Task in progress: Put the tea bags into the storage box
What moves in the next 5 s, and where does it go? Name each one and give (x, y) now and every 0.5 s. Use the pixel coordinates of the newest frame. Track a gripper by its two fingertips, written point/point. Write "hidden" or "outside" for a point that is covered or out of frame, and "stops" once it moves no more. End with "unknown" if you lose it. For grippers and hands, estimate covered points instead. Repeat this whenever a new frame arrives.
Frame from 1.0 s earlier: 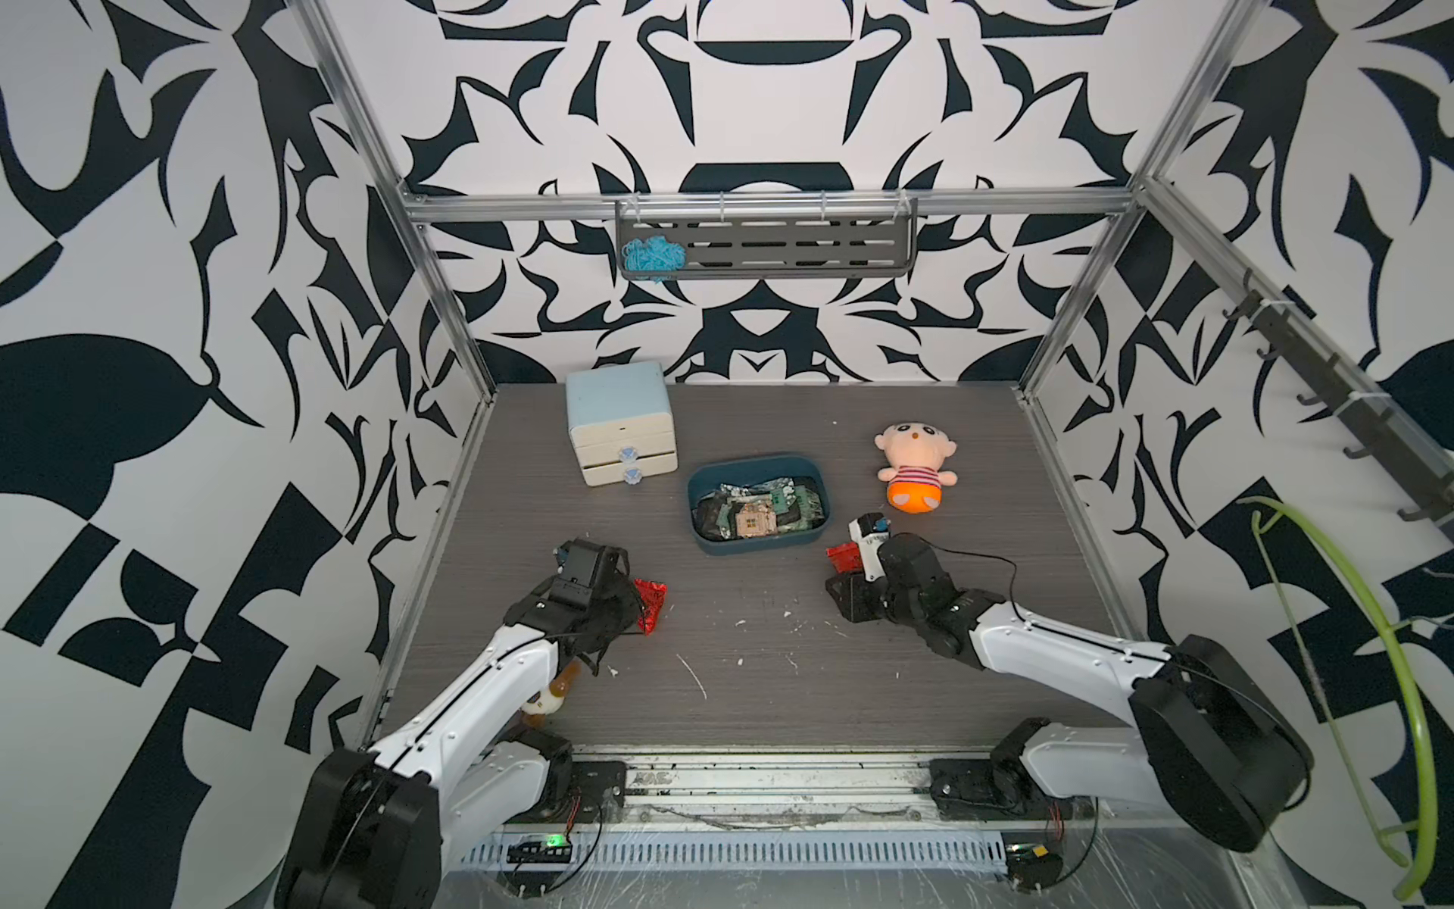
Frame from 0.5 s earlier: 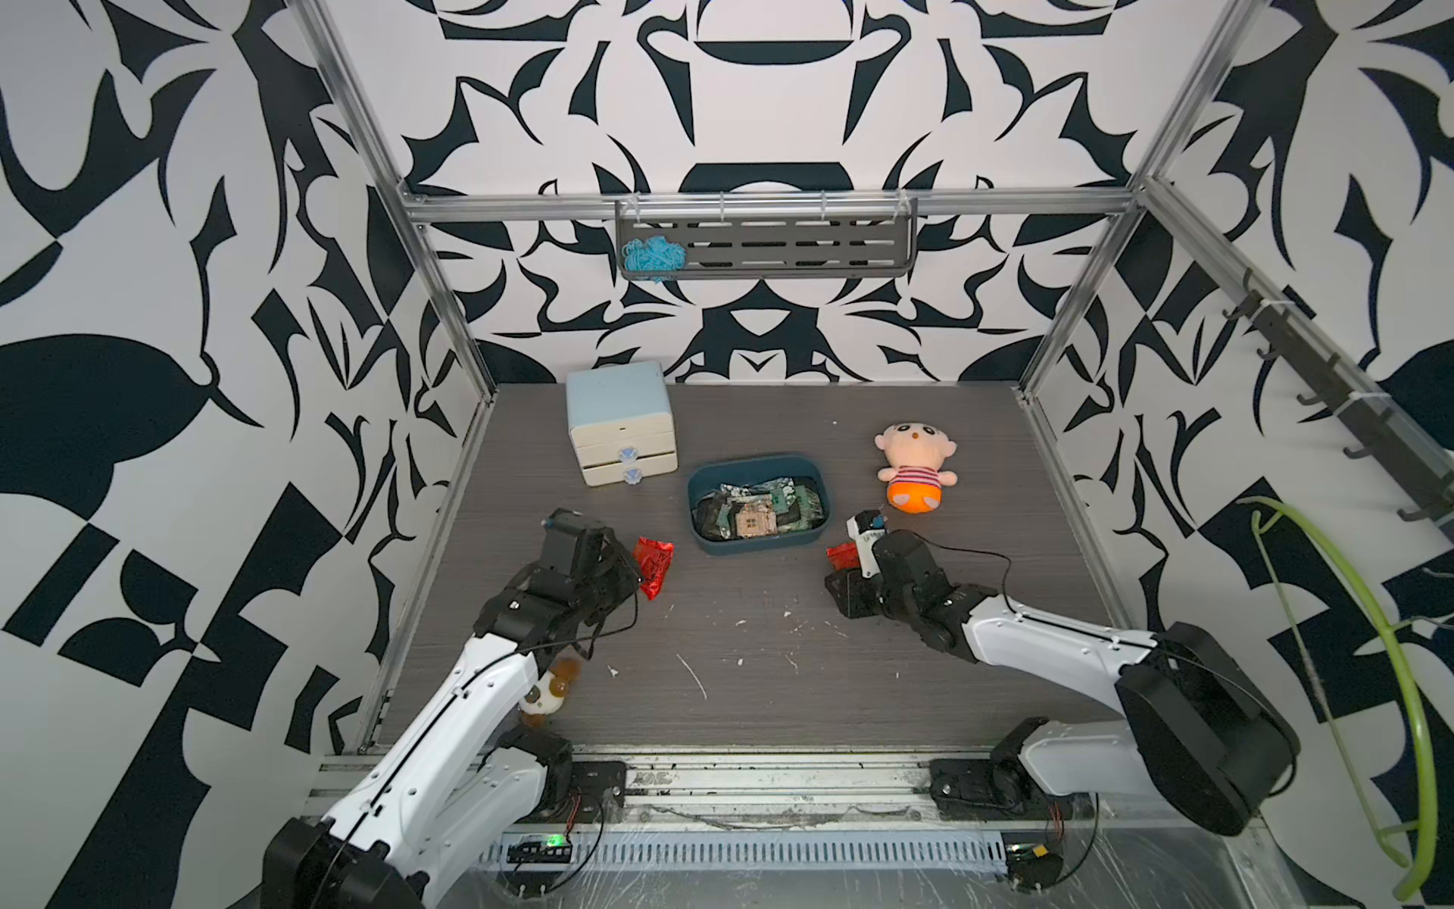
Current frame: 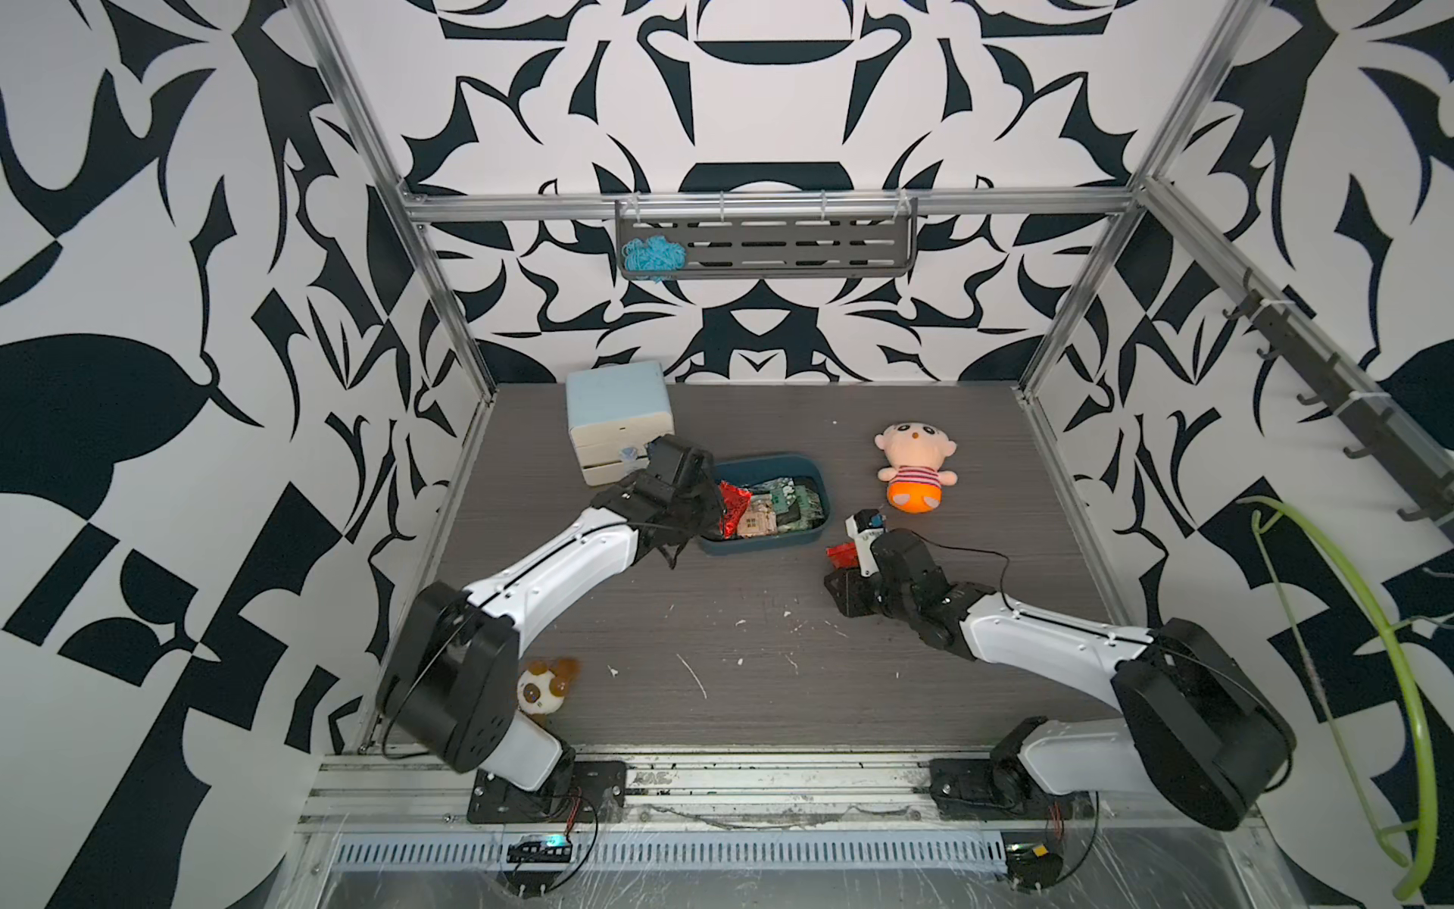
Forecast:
red tea bag: (847, 573) (847, 573) (847, 573) (847, 573) (849, 572) (852, 570) (858, 566) (827, 538) (797, 511) (786, 503) (786, 504)
robot's left gripper: (712, 507)/(713, 506) (714, 511)/(716, 510) (671, 527)/(700, 510) (637, 574)/(665, 555) (633, 586)/(659, 566) (635, 589)/(662, 569) (637, 592)/(664, 572) (635, 586)/(661, 567) (627, 595)/(654, 576) (624, 599)/(651, 580) (613, 586)/(656, 560)
robot's right gripper: (825, 581)/(842, 579) (828, 573)/(845, 571) (848, 557)/(868, 556) (861, 570)/(882, 573) (853, 573)/(874, 577) (854, 576)/(867, 578) (865, 573)/(865, 573) (855, 536)/(855, 536) (806, 521)/(806, 521) (792, 511)/(794, 511) (805, 485)/(830, 486)

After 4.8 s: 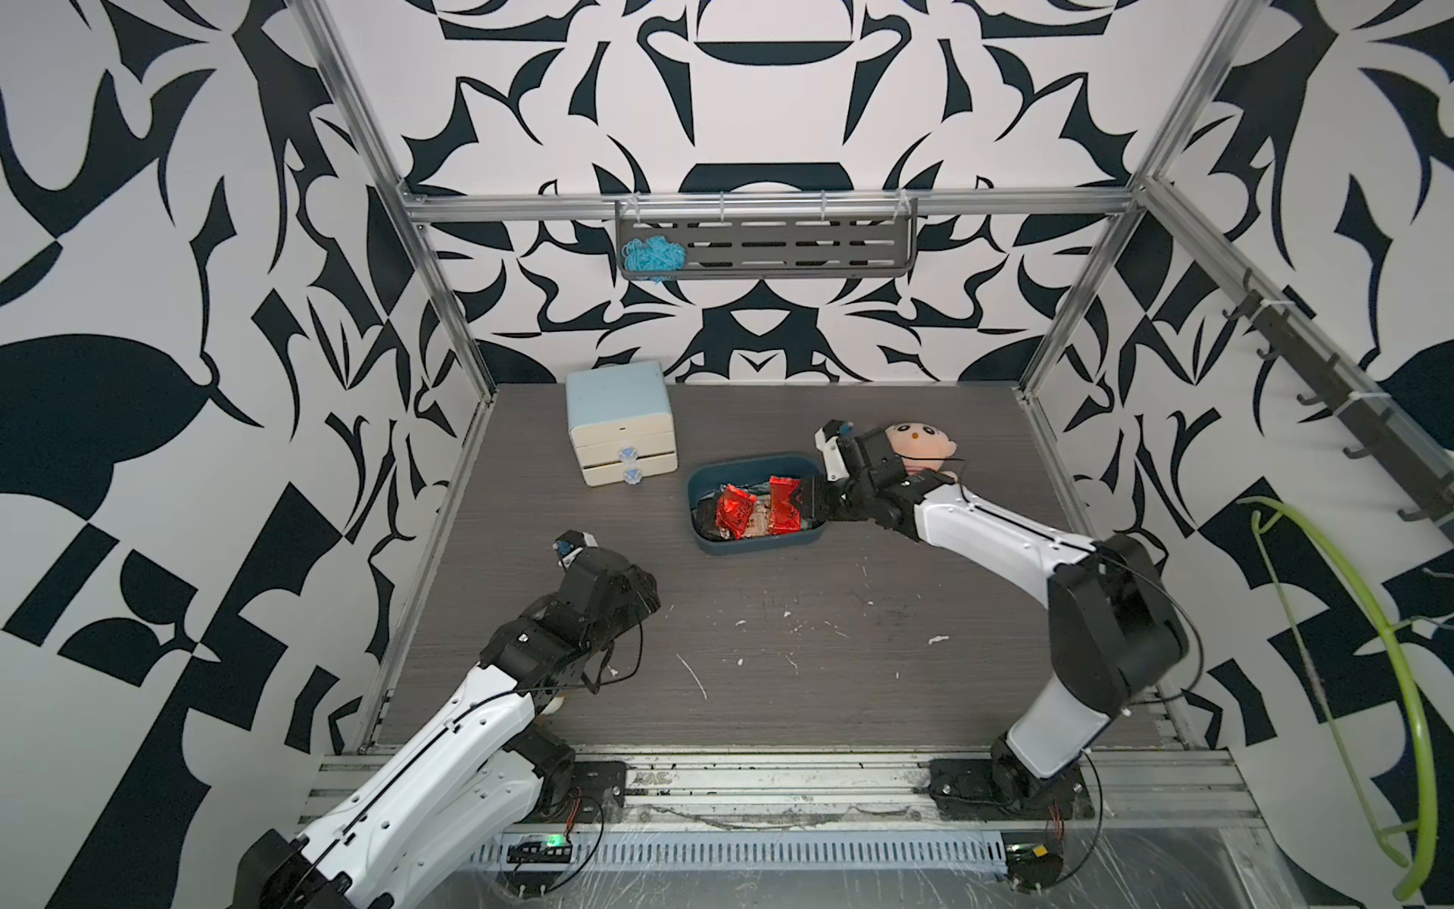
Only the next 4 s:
robot's left gripper: (621, 598)/(651, 579) (609, 551)/(664, 524) (590, 508)/(650, 488) (531, 532)/(586, 508) (510, 549)/(566, 529) (519, 544)/(570, 529) (534, 521)/(585, 510) stops
robot's right gripper: (791, 499)/(813, 500) (831, 487)/(875, 490) (878, 491)/(935, 489) (904, 505)/(961, 508) (921, 515)/(981, 517) stops

